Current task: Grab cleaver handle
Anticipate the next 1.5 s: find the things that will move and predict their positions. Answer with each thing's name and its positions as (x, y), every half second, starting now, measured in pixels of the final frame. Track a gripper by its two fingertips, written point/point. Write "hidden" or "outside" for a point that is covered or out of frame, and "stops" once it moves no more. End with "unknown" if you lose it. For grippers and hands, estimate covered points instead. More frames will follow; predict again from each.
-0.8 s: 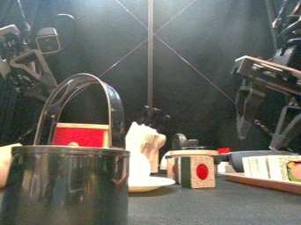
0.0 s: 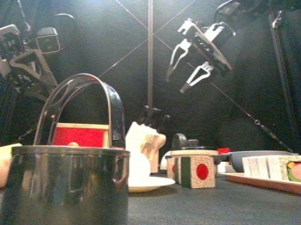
robot's right gripper: (160, 76)/(176, 91) (139, 91)/(155, 103) (138, 103)/(154, 112) (137, 107)/(149, 113)

